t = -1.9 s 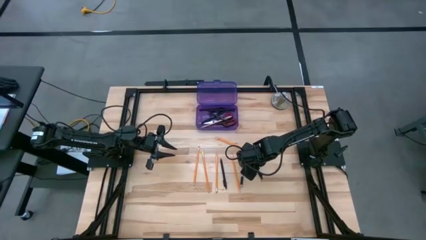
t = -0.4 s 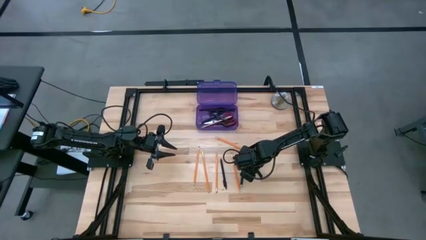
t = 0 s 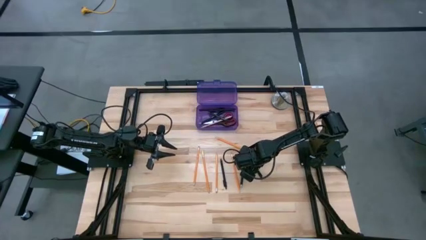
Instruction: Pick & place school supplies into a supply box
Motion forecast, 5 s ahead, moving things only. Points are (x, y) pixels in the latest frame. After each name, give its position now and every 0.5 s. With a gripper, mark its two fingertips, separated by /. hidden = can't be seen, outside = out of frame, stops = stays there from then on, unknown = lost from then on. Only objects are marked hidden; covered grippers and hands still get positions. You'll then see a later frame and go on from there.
black pen: hidden hidden hidden hidden hidden hidden (244, 134) (227, 115) (219, 113) stops
robot's right gripper: (252, 167)/(254, 163) (252, 167)/(254, 164) (253, 166)/(254, 165) (253, 166)/(254, 165) (254, 165)/(255, 165) (253, 161)/(254, 160) (243, 135)/(243, 134) (223, 113)/(223, 112) (220, 114)/(220, 113) (221, 113)/(221, 111) (221, 111)/(222, 109)

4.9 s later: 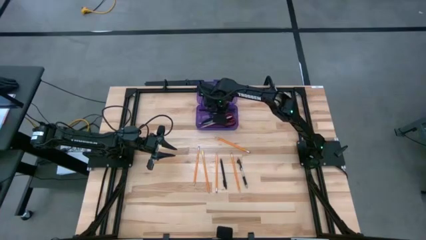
robot's left gripper: (177, 150)/(176, 155) (177, 150)/(176, 155) (177, 150)/(176, 155) (177, 150)/(176, 155) (177, 150)/(176, 154) (177, 148)/(176, 153) (179, 139)/(179, 143) (186, 141)/(187, 145) (189, 145)/(192, 148) (191, 151)/(195, 153) (192, 162)/(196, 165)
robot's right gripper: (221, 111)/(222, 109) (222, 111)/(223, 110) (223, 114)/(224, 110) (232, 117)/(233, 113) (237, 118)/(239, 112) (251, 136)/(253, 131) (260, 137)/(263, 133) (253, 135)/(257, 131) (254, 129)/(258, 126) (252, 140)/(255, 136) (252, 148)/(255, 143)

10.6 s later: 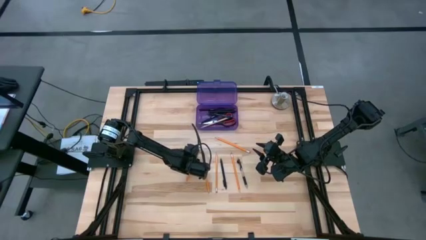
orange pencil: (195, 164) (193, 161) (192, 161) hidden hidden hidden (215, 117) stops
robot's left gripper: (193, 161)/(193, 161) (191, 158)/(191, 158) (188, 156)/(189, 156) (199, 151)/(199, 152) (204, 135)/(205, 136) (211, 114)/(212, 115) (218, 109)/(218, 109) (217, 113)/(217, 113) (219, 110)/(220, 113) (225, 109)/(226, 113) (233, 133)/(234, 138)

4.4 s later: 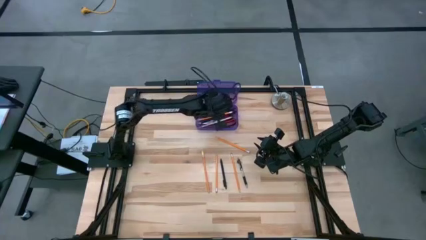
robot's left gripper: (222, 108)/(224, 111) (233, 126)/(234, 131) (230, 157)/(231, 162) (213, 162)/(214, 166) (207, 161)/(208, 165) (194, 161)/(194, 166) stops
robot's right gripper: (254, 143)/(257, 138) (247, 147)/(250, 142) (245, 148)/(247, 143) (243, 155)/(244, 150) (244, 149)/(245, 144) (239, 149)/(239, 144) (235, 150)/(235, 145) (234, 146)/(235, 142) stops

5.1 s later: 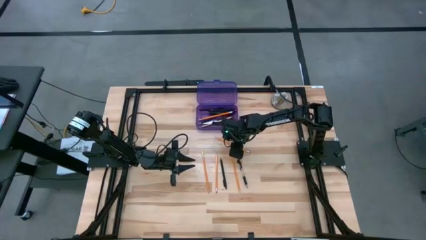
orange pencil: (232, 145) (232, 145) (234, 144) (234, 143) (232, 142) (224, 127) (220, 115) (220, 121) stops
robot's left gripper: (196, 161)/(195, 166) (195, 161)/(195, 166) (195, 161)/(195, 166) (195, 161)/(195, 166) (195, 161)/(195, 166) (195, 161)/(195, 166) (195, 161)/(195, 166) (195, 162)/(195, 166) (196, 156)/(196, 160) (193, 142)/(194, 146) (178, 162)/(176, 167)
robot's right gripper: (233, 147)/(234, 143) (234, 149)/(235, 144) (234, 146)/(234, 145) (234, 145)/(234, 145) (233, 145)/(233, 145) (221, 128)/(221, 128) (222, 117)/(222, 117) (222, 120)/(222, 117) (227, 112)/(228, 106) (241, 128)/(243, 123) (233, 164)/(236, 158)

